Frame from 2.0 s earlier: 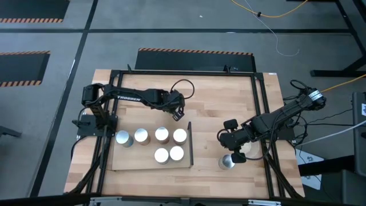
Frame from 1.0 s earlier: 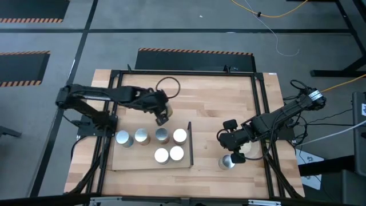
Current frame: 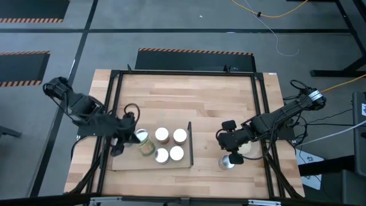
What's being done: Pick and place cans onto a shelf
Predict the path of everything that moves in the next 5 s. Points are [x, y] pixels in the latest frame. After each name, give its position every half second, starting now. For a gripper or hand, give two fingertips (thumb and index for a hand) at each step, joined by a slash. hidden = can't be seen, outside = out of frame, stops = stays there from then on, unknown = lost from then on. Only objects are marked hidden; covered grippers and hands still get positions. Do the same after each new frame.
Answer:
green-labelled can with silver lid: [145, 142] [140, 160] [144, 159] stops
robot's left gripper: [140, 142]/[140, 142] [136, 161]/[136, 161] [142, 166]/[142, 166] [143, 164]/[143, 164] [143, 163]/[142, 165] [143, 163]/[142, 166] [142, 162]/[142, 165] [144, 160]/[143, 163] [146, 157]/[146, 161] stops
robot's right gripper: [222, 149]/[222, 148] [221, 149]/[221, 148] [221, 149]/[221, 148] [221, 149]/[221, 148] [221, 149]/[221, 148] [221, 149]/[221, 148] [221, 150]/[221, 148] [224, 153]/[224, 152] [232, 155]/[232, 153] stops

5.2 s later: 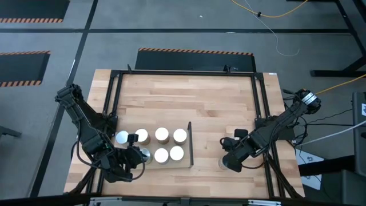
pale-labelled can with silver lid: [226, 163] [226, 163] [226, 163] [226, 163] [225, 161] [217, 150] [207, 126] [194, 101] [180, 93] [173, 100] [174, 103]
robot's left gripper: [147, 157]/[147, 161] [147, 158]/[147, 161] [147, 158]/[147, 161] [147, 158]/[147, 161] [148, 157]/[147, 160] [148, 156]/[148, 159] [148, 156]/[148, 159] [149, 154]/[149, 157] [153, 149]/[153, 152] stops
robot's right gripper: [230, 153]/[230, 152] [230, 154]/[230, 153] [229, 155]/[230, 154] [229, 155]/[230, 154] [229, 154]/[229, 154] [220, 144]/[220, 144] [211, 120]/[211, 119] [203, 91]/[203, 91] [180, 82]/[180, 82] [176, 91]/[176, 91] [176, 95]/[176, 95]

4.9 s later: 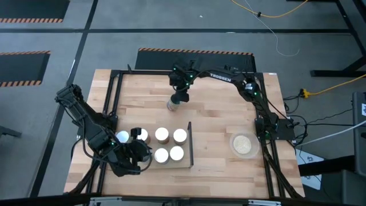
hand on the left: outside outside outside outside outside [66, 85]/[65, 91] [34, 77]/[32, 83] [81, 56]/[78, 60] [99, 49]/[97, 53] [113, 48]/[111, 52] [137, 38]/[135, 42]
hand on the right: outside outside outside outside outside outside [88, 37]/[93, 38] outside outside outside [178, 7]/[180, 10]
robot's left gripper: [152, 150]/[152, 153] [152, 150]/[152, 153] [152, 150]/[152, 153] [152, 150]/[152, 153] [152, 150]/[152, 153] [165, 133]/[166, 136] [177, 118]/[177, 121] [172, 104]/[171, 107] [171, 97]/[170, 100] [172, 101]/[171, 104] [171, 103]/[170, 105]
robot's right gripper: [176, 94]/[176, 94] [177, 96]/[177, 96] [177, 96]/[177, 96] [176, 96]/[176, 94] [182, 94]/[182, 92] [199, 97]/[198, 94] [212, 113]/[211, 111] [212, 120]/[211, 118] [209, 122]/[208, 120] stops

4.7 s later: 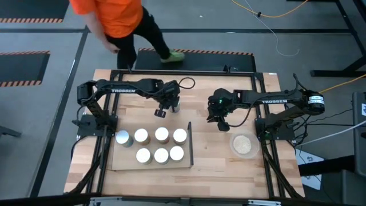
pale-labelled can with silver lid: [174, 105] [174, 105] [174, 105] [174, 105] hidden hidden hidden [152, 132] [135, 157] [127, 164] [123, 159]
hand on the left: [119, 49]/[116, 53] [150, 31]/[147, 35] [183, 32]/[179, 36] [221, 39]/[217, 43] [225, 37]/[221, 42] [227, 39]/[224, 43] [227, 41]/[224, 46] [226, 43]/[222, 48] [229, 43]/[225, 48] [227, 43]/[223, 47] [225, 41]/[222, 45]
robot's left gripper: [172, 103]/[171, 105] [171, 103]/[170, 105] [172, 104]/[171, 106] [172, 104]/[172, 104] [171, 104]/[171, 104] [173, 102]/[173, 102] [161, 109]/[161, 109] [149, 130]/[149, 130] [131, 155]/[132, 155] [124, 168]/[124, 168] [123, 162]/[123, 162]

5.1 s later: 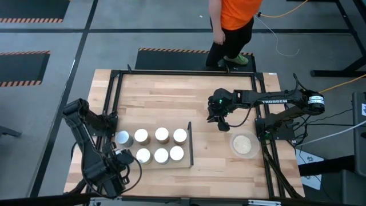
hand on the left: [225, 40]/[222, 45] [234, 34]/[230, 39] [245, 27]/[242, 32] [245, 23]/[242, 27] [269, 36]/[265, 41] [297, 54]/[293, 58] [315, 67]/[312, 72] outside outside outside outside
robot's left gripper: [123, 161]/[123, 161] [124, 160]/[124, 160] [125, 160]/[125, 160] [125, 159]/[125, 161] [125, 159]/[126, 161] [139, 160]/[139, 160] [166, 128]/[166, 128] [150, 110]/[150, 111] [140, 106]/[140, 106] [141, 113]/[141, 113] [147, 116]/[147, 116]

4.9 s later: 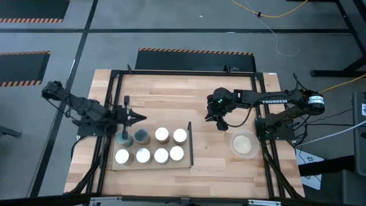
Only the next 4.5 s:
robot's left gripper: [147, 118]/[147, 118] [143, 112]/[143, 112] [133, 111]/[133, 111] [140, 115]/[140, 115] [142, 112]/[142, 112] [145, 109]/[145, 109] [146, 112]/[146, 112] stops
robot's right gripper: [206, 121]/[205, 119] [206, 121]/[205, 119] [206, 121]/[205, 119] [206, 121]/[205, 119] [206, 121]/[205, 119] [204, 118]/[204, 116] [227, 114]/[226, 112] [231, 118]/[231, 115] [232, 120]/[232, 118] [233, 115]/[233, 112]

